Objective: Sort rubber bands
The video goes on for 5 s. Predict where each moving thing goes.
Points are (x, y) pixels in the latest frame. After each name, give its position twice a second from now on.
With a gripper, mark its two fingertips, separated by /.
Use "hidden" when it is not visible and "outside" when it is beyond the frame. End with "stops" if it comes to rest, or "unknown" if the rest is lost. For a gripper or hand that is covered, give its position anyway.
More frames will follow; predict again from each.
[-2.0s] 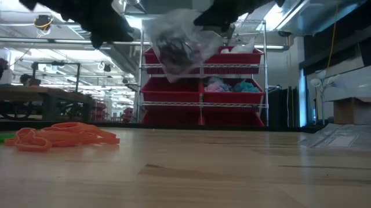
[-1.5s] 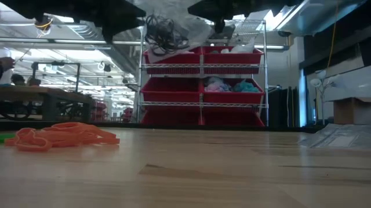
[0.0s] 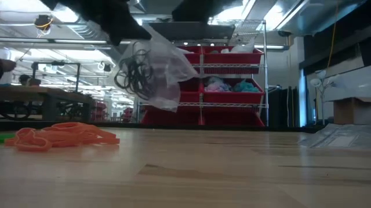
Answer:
clear zip bag with black rubber bands: (155, 69) (160, 67) (163, 66) (162, 68) (161, 75) (160, 82) (159, 85) (159, 86) (158, 88) (170, 94) (170, 95)
robot's left gripper: (151, 37)/(151, 37) (154, 35)/(154, 35) (155, 33)/(155, 33) (154, 34)/(154, 34) (153, 30)/(153, 30) (153, 30)/(153, 30) (150, 40)/(150, 31) (155, 45)/(156, 39) (156, 44)/(156, 44) (155, 43)/(155, 43) (156, 47)/(157, 43)
robot's right gripper: (171, 16)/(171, 20) (153, 23)/(154, 28) (150, 20)/(151, 25) (150, 26)/(150, 28) (155, 32)/(155, 33) (157, 45)/(157, 45) (157, 45)/(157, 45) (157, 45)/(157, 45) (156, 46)/(157, 46) (167, 60)/(167, 60) (165, 58)/(165, 58)

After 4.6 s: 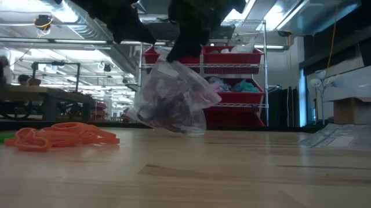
clear zip bag with black rubber bands: (174, 96) (169, 95) (169, 95) (172, 96) (184, 99) (181, 98) (180, 98) (183, 100) (186, 101) stops
robot's left gripper: (155, 42)/(155, 42) (157, 53)/(158, 48) (161, 54)/(162, 50) (161, 54)/(161, 54) (158, 55)/(158, 55) (160, 52)/(160, 46) (166, 59)/(166, 53) (166, 60)/(166, 59) (165, 67)/(165, 67) (161, 71)/(161, 71) (156, 74)/(156, 74)
robot's right gripper: (168, 60)/(168, 61) (165, 58)/(165, 58) (164, 57)/(164, 57) (164, 57)/(164, 57) (178, 68)/(178, 68) (171, 63)/(171, 63) (170, 62)/(170, 62) (170, 62)/(170, 62) (169, 65)/(169, 65) (183, 73)/(183, 73) (203, 82)/(203, 82)

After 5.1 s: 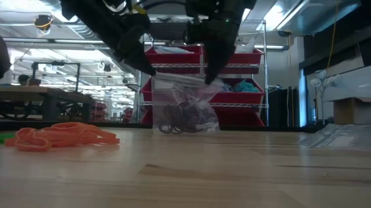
clear zip bag with black rubber bands: (186, 103) (188, 105) (180, 125) (175, 125) (159, 124) stops
empty clear zip bag: (342, 136) (342, 136) (342, 136) (342, 136) (342, 136) (332, 136) (322, 135) (305, 133) (288, 130) (271, 128) (244, 73)
robot's left gripper: (154, 74)/(154, 74) (156, 67)/(156, 66) (178, 62)/(178, 56) (165, 129)/(166, 129) (162, 103)/(164, 102) (170, 74)/(171, 69) (171, 74)/(173, 69) (173, 72)/(174, 68) (175, 71)/(177, 66) (175, 71)/(177, 66) (177, 54)/(179, 48)
robot's right gripper: (209, 84)/(209, 84) (210, 82)/(210, 82) (212, 48)/(212, 54) (231, 58)/(229, 64) (294, 76)/(283, 81) outside/(366, 127) (297, 147)/(285, 144) (231, 125)/(228, 123) (247, 142)/(243, 138) (246, 156)/(245, 156) (218, 88)/(218, 88)

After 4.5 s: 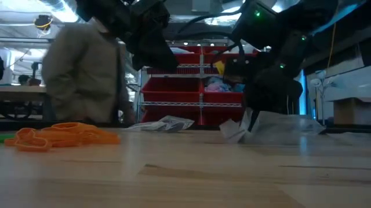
empty clear zip bag: (271, 128) (244, 73) (228, 27) hidden hidden hidden hidden hidden hidden (227, 35) (219, 62)
robot's left gripper: (175, 71)/(177, 66) (177, 54)/(179, 48) (177, 43)/(179, 36) outside outside outside outside outside outside (176, 17)/(178, 5) (191, 61)/(197, 49)
robot's right gripper: (246, 156)/(245, 156) (218, 88)/(218, 88) (194, 28)/(194, 28) outside outside outside outside outside outside (202, 49)/(202, 49) (197, 73)/(197, 73)

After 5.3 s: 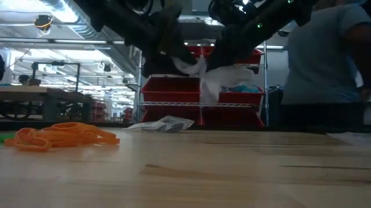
empty clear zip bag: (214, 77) (213, 73) (210, 58) (203, 62) (197, 64) (195, 62) (193, 58) (192, 57) (192, 58) stops
robot's left gripper: (189, 75)/(196, 65) (190, 72)/(194, 66) (193, 65)/(193, 65) (189, 35)/(189, 35) (188, 35)/(188, 35) (189, 30)/(189, 30) (190, 25)/(190, 25) (190, 25)/(190, 25) (190, 26)/(190, 26) (190, 26)/(190, 26) (189, 29)/(189, 29)
robot's right gripper: (197, 73)/(197, 73) (196, 73)/(196, 73) (195, 64)/(196, 64) (200, 27)/(202, 33) (198, 37)/(199, 41) stops

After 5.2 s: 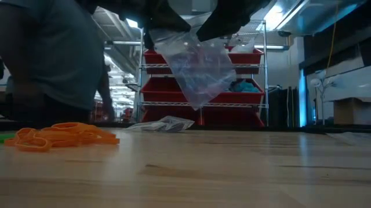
empty clear zip bag: (194, 61) (191, 57) (187, 54) (185, 54) (183, 58) (182, 60) (177, 60) (168, 61) (169, 63) (166, 65) (146, 68)
robot's left gripper: (190, 29)/(190, 29) (189, 31)/(189, 31) (190, 22)/(190, 22) (188, 23)/(188, 23) (176, 37)/(176, 37) (177, 27)/(177, 27) (170, 28)/(170, 28) (162, 23)/(162, 23) (162, 23)/(162, 23) outside (134, 12)/(133, 1)
robot's right gripper: (197, 37)/(199, 41) (197, 37)/(199, 41) (197, 37)/(199, 41) (194, 32)/(196, 38) outside (177, 5)/(175, 6) (204, 19)/(202, 21) (218, 13)/(216, 18) (198, 6)/(196, 12) (199, 16)/(199, 16) (172, 32)/(172, 32)

